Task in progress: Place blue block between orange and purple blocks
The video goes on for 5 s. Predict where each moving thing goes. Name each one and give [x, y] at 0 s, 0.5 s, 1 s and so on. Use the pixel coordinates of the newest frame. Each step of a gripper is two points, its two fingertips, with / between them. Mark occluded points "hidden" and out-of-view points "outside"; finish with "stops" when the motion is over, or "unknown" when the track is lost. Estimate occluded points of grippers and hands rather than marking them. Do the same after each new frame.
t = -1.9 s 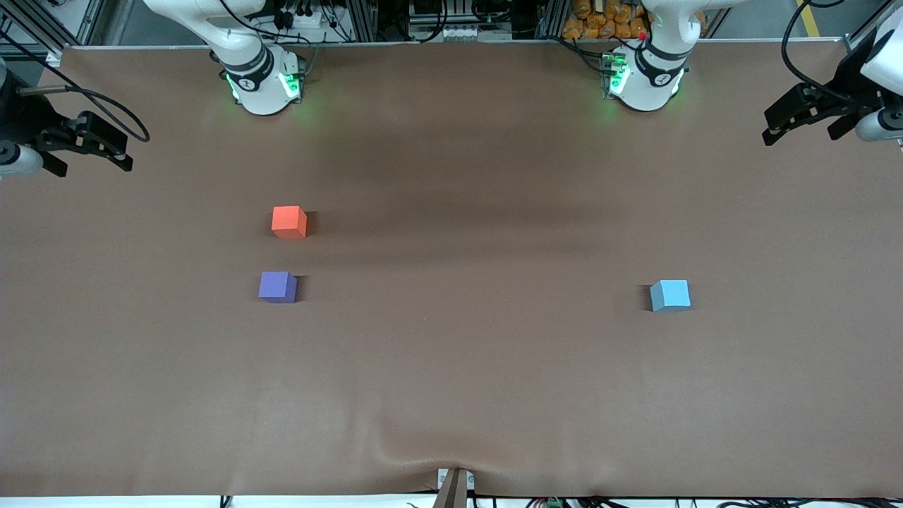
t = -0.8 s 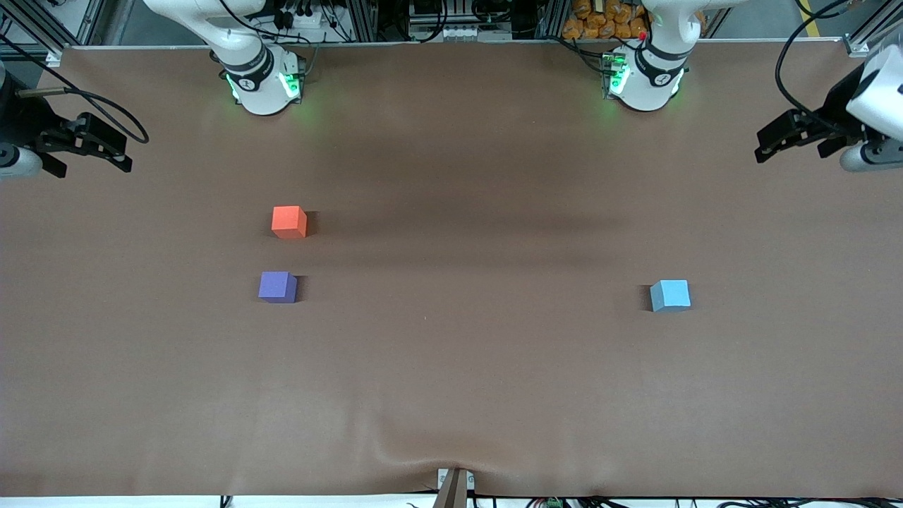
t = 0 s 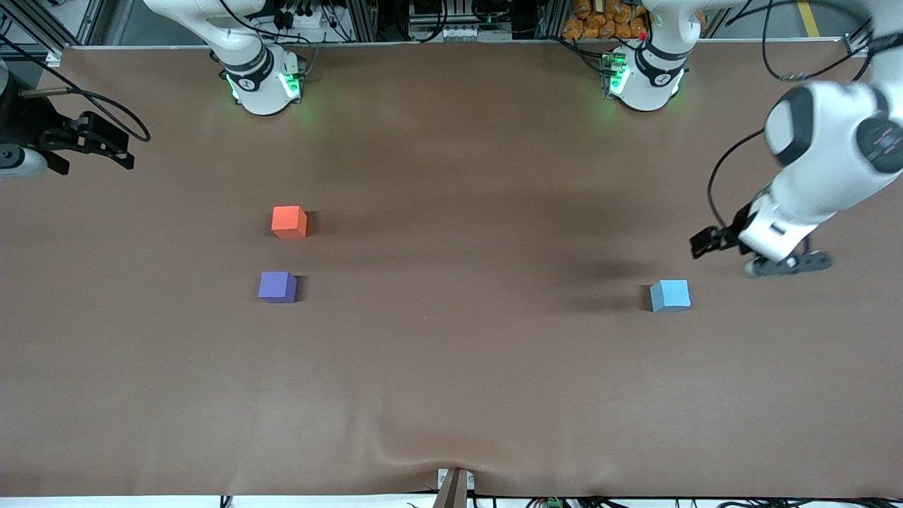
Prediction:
light blue block: [670, 295] [670, 295] [669, 295] [668, 295] [655, 297] [573, 299] hidden hidden hidden [420, 240] [420, 240]
robot's left gripper: [698, 254]/[741, 249] [680, 286]/[719, 282] [669, 292]/[706, 289] [659, 296]/[696, 293] [647, 298]/[668, 298] [560, 292]/[582, 298] [431, 243]/[452, 247] [408, 235]/[433, 240] [444, 243]/[487, 242] [635, 258]/[688, 248] [747, 227]/[805, 217]
robot's right gripper: [71, 169]/[131, 164] [70, 169]/[130, 164] [70, 169]/[130, 164] [70, 169]/[129, 164] [70, 169]/[129, 164] [70, 169]/[129, 164] [70, 169]/[130, 164] [78, 172]/[137, 166] [140, 211]/[191, 204] [244, 211]/[291, 206] [355, 218]/[397, 217]

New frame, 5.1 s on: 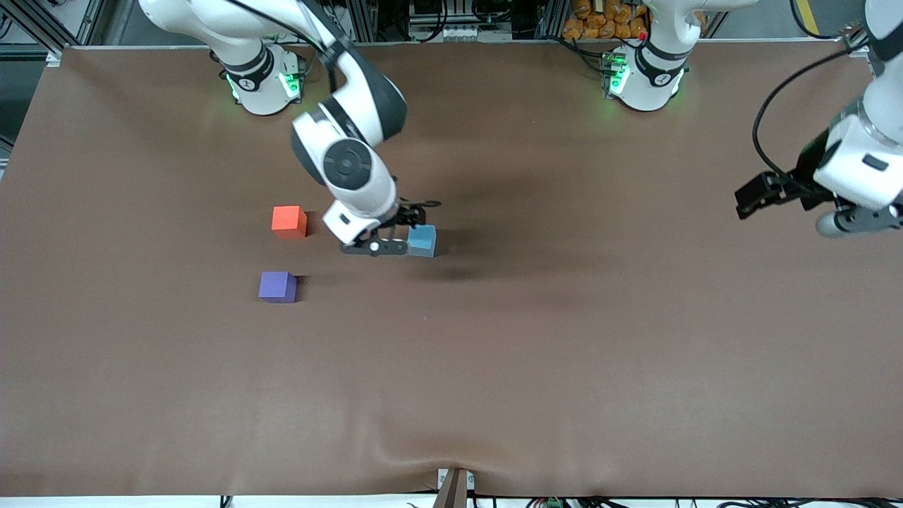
light blue block: [420, 240] [420, 240] [420, 240] [419, 240] [350, 243] [308, 245] [283, 246] [276, 248] [280, 250] stops
robot's left gripper: [743, 215]/[802, 205] [761, 188]/[820, 179] [755, 187]/[813, 178] [748, 186]/[806, 179] stops
robot's right gripper: [371, 224]/[412, 224] [406, 233]/[442, 236] [406, 236]/[438, 239] [412, 237]/[431, 239] [349, 235]/[371, 236] [262, 245]/[283, 243] [258, 245]/[278, 243] [260, 245]/[280, 243] [266, 248]/[285, 247] stops

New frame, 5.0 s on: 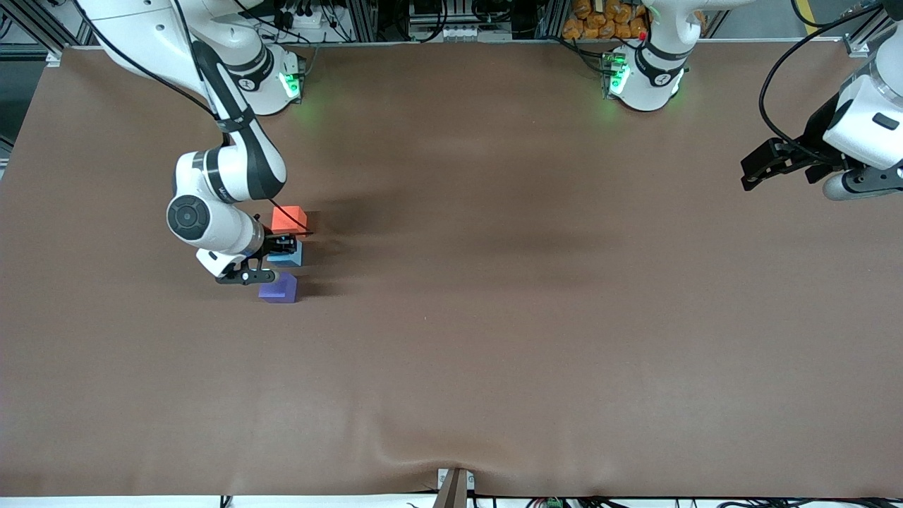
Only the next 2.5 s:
robot's left gripper: [747, 186]/[806, 178] [746, 185]/[804, 178] [742, 184]/[801, 177] [742, 184]/[800, 177] [752, 169]/[812, 162] [755, 166]/[815, 158]
robot's right gripper: [272, 250]/[290, 250] [271, 250]/[292, 249] [258, 247]/[295, 245] [179, 242]/[226, 240] [101, 211]/[152, 214] [58, 181]/[114, 183]

